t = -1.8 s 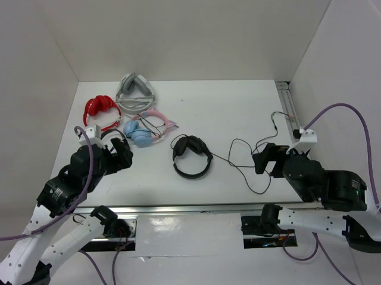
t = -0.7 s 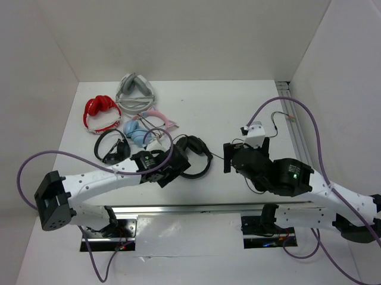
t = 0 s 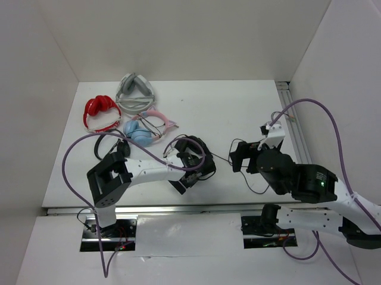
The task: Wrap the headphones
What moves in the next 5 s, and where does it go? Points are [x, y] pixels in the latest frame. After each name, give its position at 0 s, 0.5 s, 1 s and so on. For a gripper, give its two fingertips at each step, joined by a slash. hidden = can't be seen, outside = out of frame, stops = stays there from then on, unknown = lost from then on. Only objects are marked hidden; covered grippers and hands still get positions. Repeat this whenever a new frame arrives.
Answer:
black wired headset: [192, 156] [192, 156] [192, 156] [204, 159] [195, 157] [169, 136] [154, 127] [149, 130] [138, 127] [144, 118] [154, 106]
robot's left gripper: [184, 187]/[197, 174] [184, 182]/[196, 169] [187, 183]/[198, 171] [193, 182]/[199, 174] [171, 184]/[171, 184] [146, 135]/[146, 135] [125, 127]/[125, 127] [128, 130]/[128, 130] [114, 129]/[114, 129] [117, 125]/[117, 125] [140, 120]/[140, 120]
robot's right gripper: [231, 153]/[254, 150] [228, 154]/[251, 149] [224, 154]/[247, 149] [223, 155]/[246, 149] [222, 155]/[245, 149] [215, 159]/[234, 146] [198, 158]/[215, 142] [186, 153]/[200, 141] [195, 143]/[204, 134] [198, 142]/[198, 142] [176, 152]/[176, 152]

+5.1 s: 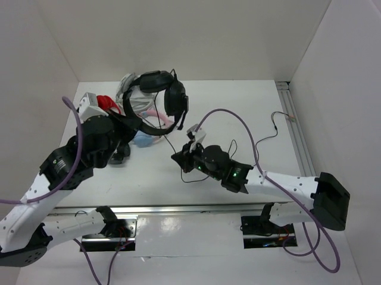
black wired headset: [157, 102] [147, 92] [154, 103] [172, 134] [185, 156] [193, 166] [190, 180] [183, 176] [182, 171] [171, 140] [156, 103]
robot's left gripper: [139, 118]/[139, 118] [121, 109]/[121, 109] [125, 112]/[125, 112] [153, 132]/[153, 132] [159, 152]/[159, 152] [172, 159]/[172, 159] [169, 167]/[169, 167] [157, 162]/[157, 162] [159, 159]/[159, 159] [143, 132]/[143, 132] [126, 101]/[126, 101]
robot's right gripper: [172, 156]/[172, 156] [181, 165]/[181, 165] [176, 166]/[176, 166] [186, 144]/[186, 144] [211, 127]/[211, 127] [203, 124]/[204, 123] [191, 128]/[196, 122] [183, 151]/[188, 141] [175, 163]/[179, 153] [176, 170]/[181, 162] [179, 174]/[179, 173]

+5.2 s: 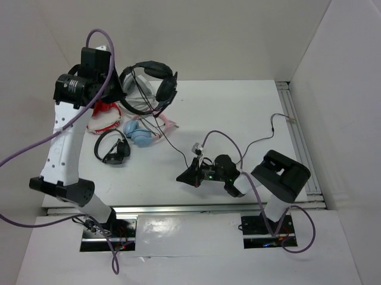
black wired headset: [149, 88] [154, 103] [162, 125] [176, 156] [193, 173] [192, 173] [180, 127] [167, 91] [155, 90] [158, 107] [163, 123]
robot's left gripper: [123, 96]/[123, 96] [122, 99]/[122, 99] [139, 121]/[139, 121] [151, 149]/[151, 149] [169, 163]/[169, 163] [168, 157]/[168, 157] [161, 126]/[161, 126] [139, 97]/[139, 97] [129, 98]/[129, 98] [134, 113]/[134, 113] [135, 124]/[135, 124]
robot's right gripper: [176, 178]/[176, 178] [169, 185]/[169, 185] [171, 154]/[171, 154] [194, 129]/[194, 129] [212, 116]/[212, 116] [198, 121]/[199, 120] [180, 158]/[181, 157] [181, 177]/[181, 176] [183, 180]/[183, 180] [167, 186]/[167, 186] [173, 161]/[173, 161]

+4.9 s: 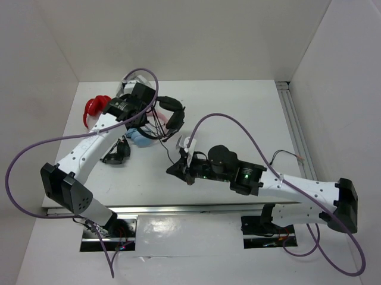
black wired headset: [161, 118] [172, 149] [180, 152] [184, 149] [183, 136] [160, 102] [150, 91] [150, 105] [168, 127] [179, 153] [190, 167]
robot's left gripper: [136, 122]/[136, 122] [148, 146]/[148, 146] [171, 160]/[171, 160] [159, 163]/[159, 163] [156, 127]/[156, 127] [130, 101]/[130, 101] [124, 98]/[124, 98] [122, 114]/[122, 114] [140, 121]/[140, 121] [162, 152]/[162, 152] [164, 160]/[164, 160]
robot's right gripper: [166, 171]/[166, 171] [202, 133]/[202, 133] [209, 121]/[209, 121] [183, 131]/[185, 129] [175, 154]/[176, 153] [183, 169]/[183, 169] [174, 183]/[174, 183] [167, 186]/[167, 186] [188, 147]/[188, 147] [219, 114]/[219, 114] [206, 118]/[206, 117]

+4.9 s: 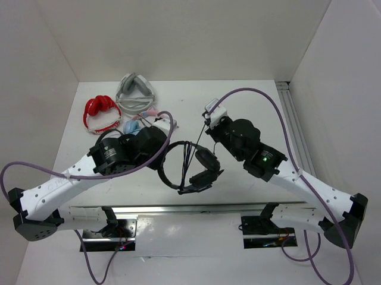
black wired headset: [190, 167] [188, 163] [188, 153] [193, 131] [188, 128] [176, 114] [172, 108] [175, 113] [176, 114] [173, 114] [163, 112]
robot's left gripper: [164, 160]/[164, 160] [162, 157]/[162, 157] [161, 140]/[161, 140] [160, 122]/[160, 122] [158, 124]/[158, 124] [144, 113]/[144, 113] [141, 110]/[141, 110] [145, 114]/[145, 114] [147, 116]/[147, 116] [146, 115]/[146, 115] [132, 113]/[132, 113]
robot's right gripper: [208, 117]/[208, 117] [193, 122]/[193, 122] [182, 134]/[182, 133] [179, 147]/[179, 145] [176, 144]/[177, 144] [177, 154]/[178, 152] [176, 158]/[177, 157] [171, 154]/[177, 146] [167, 151]/[177, 140] [169, 154]/[169, 154] [169, 167]/[169, 167]

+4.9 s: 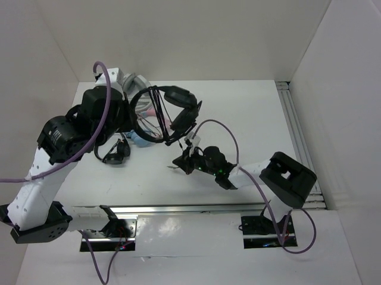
black wired headset: [164, 114] [161, 112] [164, 134] [177, 159] [181, 170] [182, 169] [181, 169] [180, 162] [184, 145] [181, 124] [183, 109]
robot's left gripper: [135, 115]/[135, 115] [132, 114]/[132, 114] [138, 130]/[138, 130] [153, 151]/[153, 151] [157, 160]/[157, 160] [160, 158]/[160, 158] [158, 158]/[158, 158] [154, 151]/[154, 151] [157, 133]/[157, 133] [150, 117]/[150, 117] [155, 103]/[155, 103]
robot's right gripper: [172, 161]/[172, 161] [157, 190]/[157, 190] [175, 178]/[175, 178] [201, 166]/[201, 166] [208, 162]/[211, 160] [213, 138]/[218, 136] [201, 126]/[208, 121] [196, 130]/[199, 127] [197, 130]/[206, 122] [199, 131]/[216, 121] [220, 120]/[240, 118]

